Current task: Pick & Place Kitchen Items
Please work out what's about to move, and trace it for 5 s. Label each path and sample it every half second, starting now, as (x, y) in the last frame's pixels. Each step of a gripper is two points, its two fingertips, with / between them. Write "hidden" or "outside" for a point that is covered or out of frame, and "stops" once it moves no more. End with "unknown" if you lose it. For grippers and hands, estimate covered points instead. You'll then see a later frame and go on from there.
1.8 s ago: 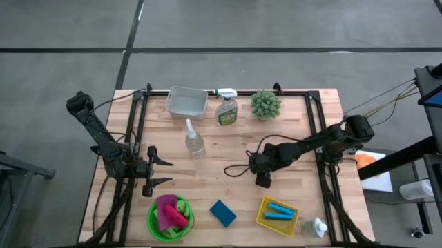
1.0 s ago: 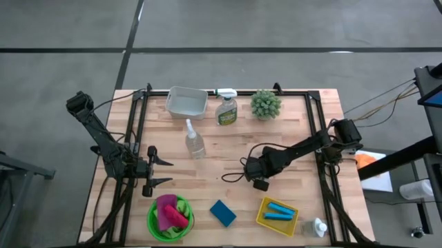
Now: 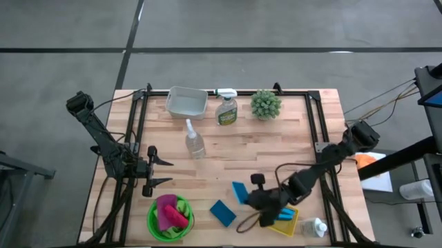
blue sponge: (240, 193) (255, 210) (268, 224) (278, 226) (283, 225) (280, 218) (279, 218) (278, 210) (277, 203) stops
yellow basket: (278, 216) (278, 216) (278, 216) (277, 216) (278, 215) (280, 210) (280, 210) (278, 201) (277, 194) stops
blue sponge: (280, 209) (280, 209) (280, 209) (280, 209) (281, 207) (283, 200) (283, 200) (282, 192) (281, 185) stops
blue sponge: (278, 216) hidden (278, 216) (278, 216) (278, 215) (280, 207) (280, 207) (279, 198) (278, 190) stops
robot's right gripper: (245, 203)/(245, 203) (260, 222)/(260, 221) (273, 238)/(273, 238) (284, 235)/(284, 235) (286, 235)/(286, 235) (282, 230)/(282, 230) (282, 230)/(282, 230) (280, 218)/(280, 218) (278, 211)/(278, 211) (275, 211)/(276, 204) (269, 207)/(271, 193)

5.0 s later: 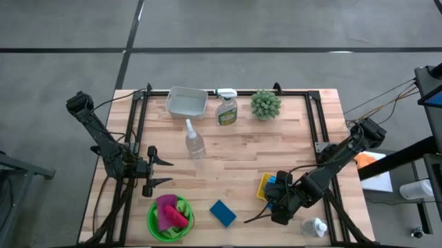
blue sponge: (274, 202) (274, 200) (277, 197) (280, 196) (280, 196) (280, 196) (280, 196) (276, 194) (276, 192) (278, 190) (282, 188)
yellow basket: (276, 192) (277, 191) (277, 188) (278, 186) (278, 185) (278, 185) (278, 185) (277, 185) (276, 184) stops
blue sponge: (281, 183) (281, 183) (281, 180) (282, 177) (282, 177) (282, 176) (282, 176) (280, 177) (280, 177) (280, 176) (282, 174)
blue sponge: (278, 188) (278, 188) (278, 185) (278, 183) (278, 182) (278, 182) (278, 182) (277, 182) (277, 181) (277, 181) (280, 179)
robot's right gripper: (269, 207)/(271, 193) (265, 216)/(267, 201) (273, 225)/(275, 210) (277, 218)/(280, 205) (278, 214)/(283, 200) (280, 208)/(285, 195) (280, 201)/(280, 200) (277, 200)/(277, 199) (275, 195)/(275, 195) (275, 196)/(275, 196) (287, 192)/(287, 192)

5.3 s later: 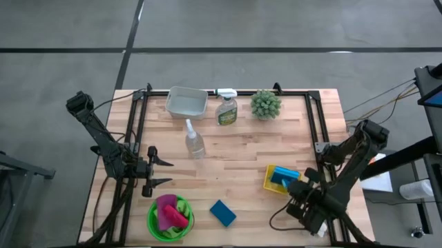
blue sponge: (287, 186) (285, 185) (286, 183) (287, 181) (289, 179) (290, 179) (288, 175) (285, 172) (282, 172) (280, 171) (279, 169)
yellow basket: (282, 180) (282, 180) (283, 180) (284, 179) (285, 179) (285, 179) (284, 176) (283, 172) stops
blue sponge: (287, 172) (287, 172) (287, 172) (288, 172) (289, 172) (289, 171) (287, 168) (285, 164) stops
blue sponge: (284, 178) (284, 177) (285, 177) (285, 176) (286, 176) (287, 175) (285, 172) (284, 168) stops
robot's right gripper: (291, 188)/(291, 188) (285, 188)/(285, 188) (283, 184)/(283, 184) (283, 180)/(284, 180) (286, 176)/(286, 176) (287, 180)/(287, 180) (283, 172)/(283, 172) (279, 171)/(281, 160) (276, 165)/(278, 153) (264, 164)/(266, 152) (236, 199)/(235, 186)

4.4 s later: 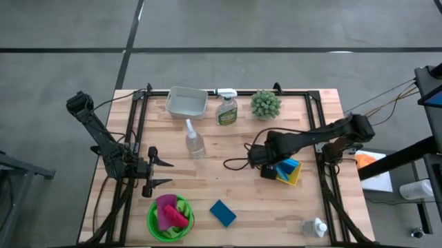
blue sponge: (223, 213) (223, 213) (223, 213) (222, 212) (221, 212) (219, 211) (216, 212) (211, 214) (238, 190) (263, 171) (275, 169)
robot's right gripper: (266, 163)/(269, 150) (239, 192)/(239, 178) (231, 212)/(230, 199) (224, 216)/(224, 203) (224, 214)/(224, 206) (225, 211)/(225, 210) (218, 197)/(218, 197) (213, 208)/(213, 208) (243, 181)/(243, 181) (267, 168)/(267, 168) (280, 166)/(280, 166)

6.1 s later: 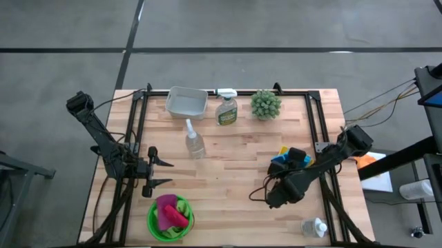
blue sponge: (280, 165) (265, 179) (250, 193) (240, 202) (268, 170) (287, 157) (293, 160) (291, 164) (289, 165) hidden hidden
robot's right gripper: (286, 163)/(286, 163) (282, 162)/(282, 162) (262, 175)/(262, 175) (243, 197)/(243, 196) (273, 163)/(273, 163) (294, 148)/(294, 148) (301, 159)/(301, 159) (299, 160)/(299, 160) (300, 162)/(306, 150) (292, 162)/(298, 148) (291, 163)/(297, 150)

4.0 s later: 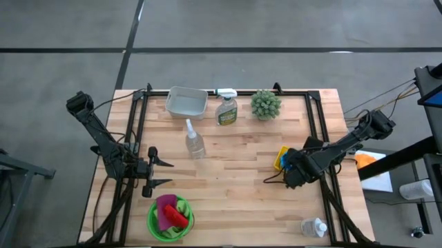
robot's right gripper: (300, 162)/(306, 150) (292, 162)/(298, 148) (291, 163)/(297, 150) (294, 168)/(299, 154) (294, 163)/(302, 150) (289, 156)/(297, 143) (283, 147)/(293, 135) (260, 154)/(269, 140) (230, 210)/(230, 189) (248, 205)/(251, 186) (283, 219)/(292, 204)

